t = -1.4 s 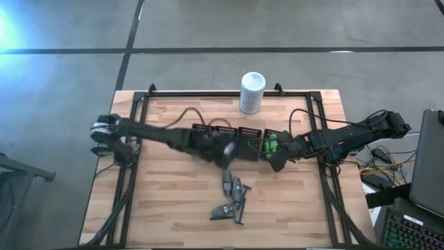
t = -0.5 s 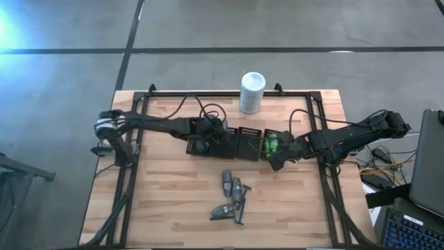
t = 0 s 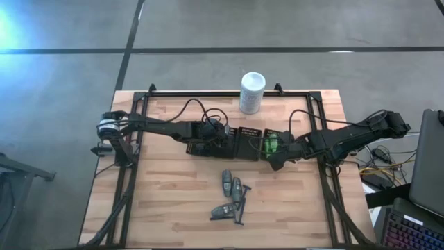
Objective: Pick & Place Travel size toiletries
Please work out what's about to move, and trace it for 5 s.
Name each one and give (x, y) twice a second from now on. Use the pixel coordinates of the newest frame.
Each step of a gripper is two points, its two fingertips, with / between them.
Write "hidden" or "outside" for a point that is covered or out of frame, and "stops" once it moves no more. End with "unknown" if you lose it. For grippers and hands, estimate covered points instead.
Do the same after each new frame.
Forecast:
small gray toiletry bottle: (225, 137) (224, 141) (224, 144) (224, 146) (224, 146) (223, 146) (223, 145) (222, 143) hidden (221, 142) (221, 142)
small gray toiletry bottle: (227, 183) (227, 183) (227, 183) (226, 183) (225, 183) (224, 183) hidden (228, 144) hidden (228, 145) (228, 145)
robot's left gripper: (221, 138)/(230, 139) (225, 143)/(236, 146) (219, 167)/(229, 172) (221, 175)/(231, 177) (225, 178)/(235, 180) (225, 173)/(233, 177) (222, 134)/(230, 137) (217, 131)/(227, 135) (229, 163)/(238, 169) (233, 195)/(243, 199) (234, 188)/(244, 192)

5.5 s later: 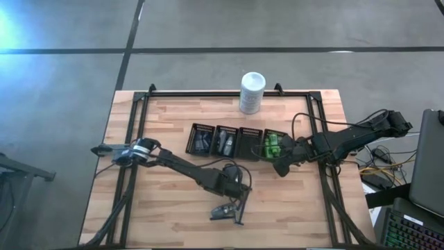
small gray toiletry bottle: (236, 190) (236, 172) hidden hidden (228, 141) stops
small gray toiletry bottle: (224, 210) (224, 210) (224, 210) (224, 210) (224, 210) (224, 210) (225, 208) (225, 205) (226, 202) (225, 196) (224, 169)
robot's left gripper: (233, 184)/(242, 187) (233, 173)/(242, 176) (227, 138)/(235, 140) (224, 143)/(232, 146) (224, 148)/(237, 154) (220, 198)/(220, 216) (219, 203)/(224, 219) (219, 200)/(225, 215) (223, 194)/(229, 208) (227, 192)/(231, 201) (222, 163)/(231, 166)

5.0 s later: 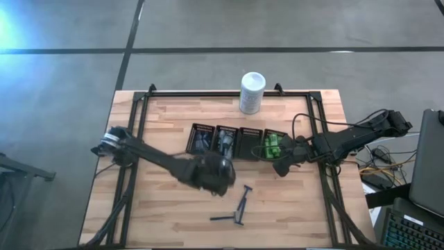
small gray toiletry bottle: (224, 169) hidden hidden (222, 142) stops
robot's left gripper: (222, 163)/(231, 166) (218, 135)/(227, 137) (217, 140)/(227, 143) (222, 139)/(234, 144) (229, 182)/(232, 195) (220, 208)/(220, 222) (212, 210)/(216, 221) (207, 217)/(211, 228) (197, 194)/(201, 203) (188, 172)/(191, 181) (190, 161)/(193, 170)
robot's right gripper: (274, 162)/(284, 151) (274, 161)/(284, 151) (276, 161)/(286, 151) (275, 161)/(286, 151) (275, 161)/(285, 151) (273, 166)/(282, 157) (270, 195)/(267, 180) (264, 203)/(256, 192) (250, 198)/(242, 190) (245, 196)/(239, 191) (247, 190)/(247, 189)

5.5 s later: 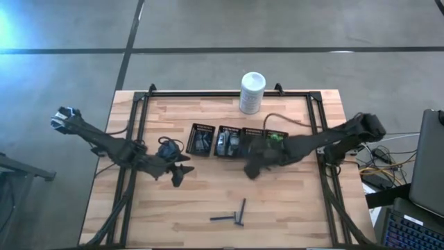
robot's left gripper: (190, 157)/(194, 166) (190, 159)/(194, 167) (190, 161)/(193, 170) (202, 178)/(204, 187) (205, 207)/(207, 217) (195, 207)/(195, 218) (179, 199)/(180, 209) (178, 194)/(178, 204) (182, 186)/(184, 196) (184, 176)/(186, 186) (185, 172)/(188, 182)
robot's right gripper: (250, 161)/(251, 159) (250, 143)/(252, 143) (249, 145)/(253, 144) (249, 155)/(257, 151) (266, 195)/(263, 182) (249, 212)/(242, 203) (245, 213)/(238, 207) (245, 212)/(243, 211) (259, 203)/(259, 201) (256, 173)/(257, 173) (252, 144)/(254, 144)

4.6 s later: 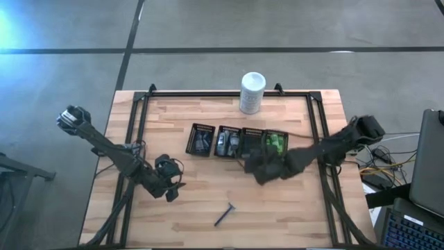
robot's right gripper: (254, 165)/(255, 165) (253, 143)/(255, 143) (254, 145)/(258, 145) (242, 173)/(247, 165) (233, 208)/(231, 198) (228, 216)/(224, 208) (230, 216)/(228, 212) (237, 210)/(237, 209) (245, 174)/(246, 173) (255, 144)/(257, 144) (255, 144)/(257, 144)

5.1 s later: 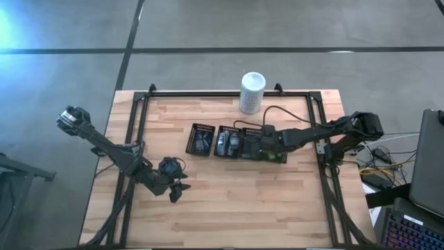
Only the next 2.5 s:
robot's left gripper: (189, 177)/(191, 186) (189, 178)/(192, 187) (187, 174)/(188, 183) (178, 153)/(172, 160) (171, 152)/(165, 159) (173, 149)/(169, 158)
robot's right gripper: (254, 144)/(257, 145) (241, 147)/(249, 145) (233, 160)/(239, 150) (243, 165)/(242, 154) (274, 159)/(268, 149) (287, 156)/(280, 144)

